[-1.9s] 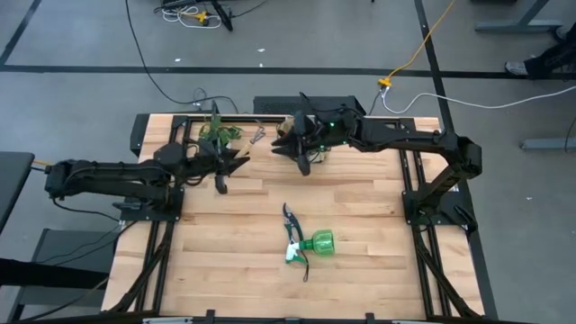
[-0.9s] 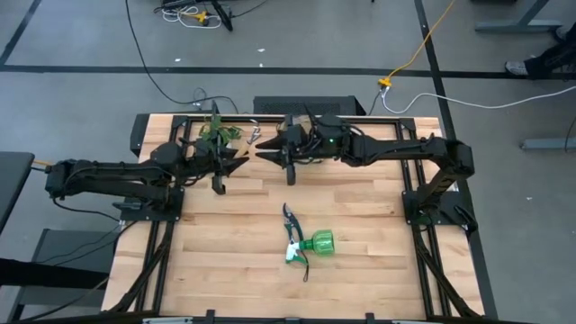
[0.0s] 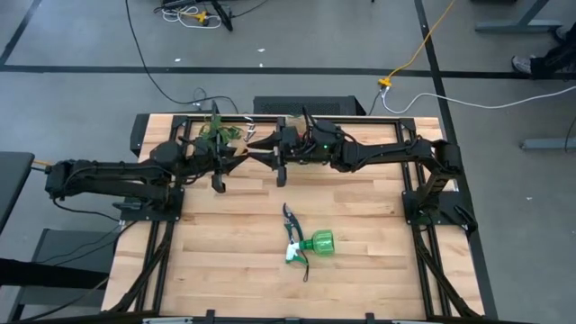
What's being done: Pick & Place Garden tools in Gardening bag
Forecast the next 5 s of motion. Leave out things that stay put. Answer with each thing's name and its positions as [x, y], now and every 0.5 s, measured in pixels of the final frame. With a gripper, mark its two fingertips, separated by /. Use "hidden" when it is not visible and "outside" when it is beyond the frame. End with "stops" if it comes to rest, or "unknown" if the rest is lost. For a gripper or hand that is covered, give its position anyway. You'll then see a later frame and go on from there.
hand rake with wooden handle: [246, 140] [246, 141] [247, 141] [248, 141] [248, 141] [248, 141] [248, 141] [253, 136] [264, 124] [275, 118] [290, 110]
robot's right gripper: [248, 151]/[248, 143] [248, 152]/[249, 144] [247, 149]/[248, 141] [243, 148]/[244, 141] [243, 145]/[244, 141] [243, 145]/[244, 142] [244, 144]/[244, 141] [249, 138]/[250, 135] [259, 129]/[260, 126] [274, 118]/[275, 116] [290, 113]/[291, 111]

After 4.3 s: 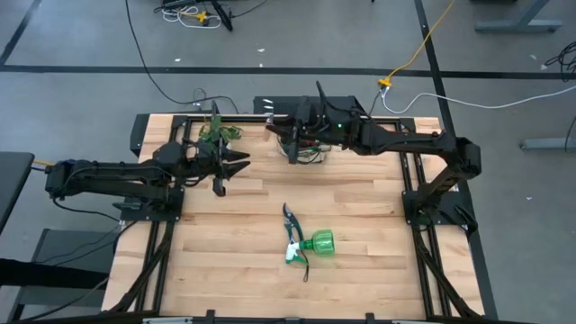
hand rake with wooden handle: [269, 121] [284, 113] [297, 109] [303, 116] [307, 122] [311, 129] [310, 133] [309, 136] stops
robot's right gripper: [267, 124]/[268, 121] [284, 114]/[285, 112] [299, 113]/[300, 111] [305, 122]/[306, 120] [311, 129]/[313, 127] [310, 133]/[311, 131] [311, 136]/[313, 132] [310, 136]/[313, 131] [302, 141]/[305, 135] [303, 176]/[305, 170] [302, 203]/[304, 198]

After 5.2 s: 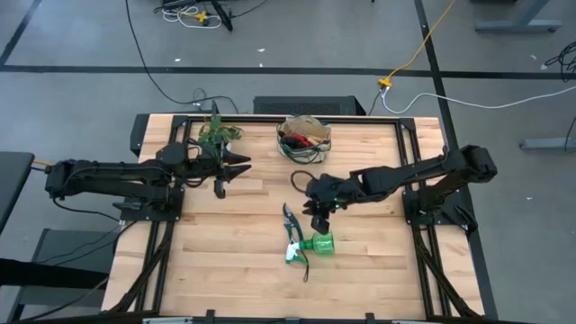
robot's right gripper: [303, 212]/[305, 207] [304, 236]/[305, 230] [302, 252]/[302, 246] [303, 254]/[303, 247] [307, 253]/[306, 246] [305, 255]/[304, 244] [304, 255]/[302, 241] [304, 253]/[302, 238] stops

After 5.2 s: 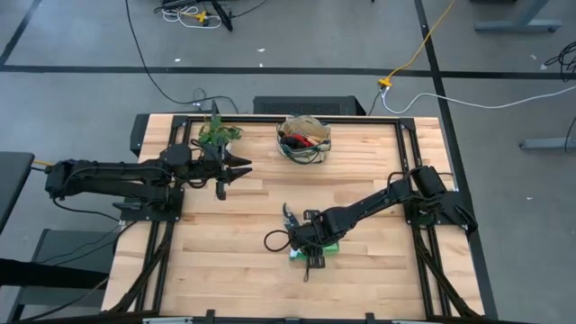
green spray bottle: [316, 246] [310, 241] [303, 228] [296, 202] [292, 183] [292, 165] [294, 150] [299, 140] [304, 131] [313, 127] [314, 124]
robot's right gripper: [307, 249]/[306, 239] [303, 247]/[303, 239] [291, 228]/[292, 220] [283, 202]/[285, 194] [282, 180]/[284, 171] [281, 162]/[284, 154] [282, 144]/[286, 137] [289, 135]/[293, 128] [297, 125]/[301, 119] [310, 117]/[314, 112] [314, 112]/[318, 107]

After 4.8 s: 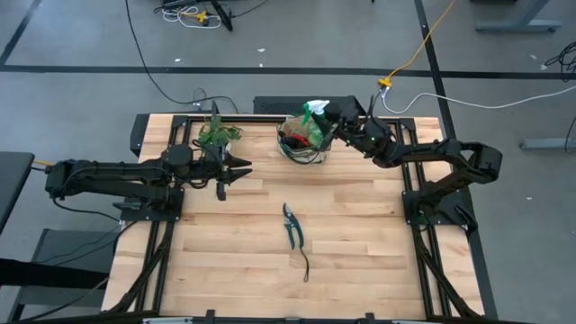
green spray bottle: [315, 125] [313, 123] [312, 121] [313, 121] [311, 123] [306, 128] [301, 131] [302, 137] stops
robot's right gripper: [312, 114]/[316, 109] [311, 112]/[315, 108] [309, 112]/[313, 108] [310, 111]/[314, 107] [309, 114]/[313, 111] [304, 122]/[307, 118] [301, 127]/[306, 121] [299, 133]/[302, 127] [299, 137]/[302, 130] [313, 137]/[317, 129] [315, 148]/[319, 140]

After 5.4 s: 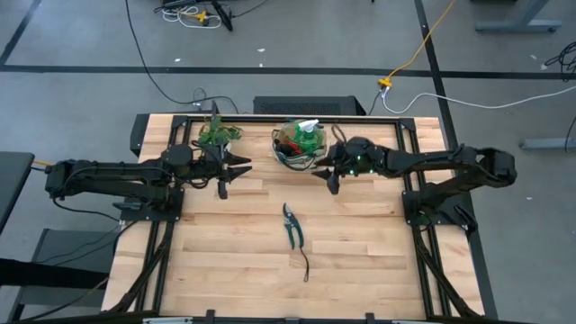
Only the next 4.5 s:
robot's left gripper: [252, 161]/[252, 167] [252, 161]/[252, 167] [253, 187]/[251, 194] [267, 211]/[265, 218] [280, 225]/[278, 232] [291, 241]/[287, 247] [291, 244]/[287, 248] [294, 241]/[290, 245] [294, 240]/[290, 244] [297, 237]/[293, 241]
robot's right gripper: [312, 172]/[314, 164] [312, 202]/[314, 193] [312, 212]/[314, 202] stops

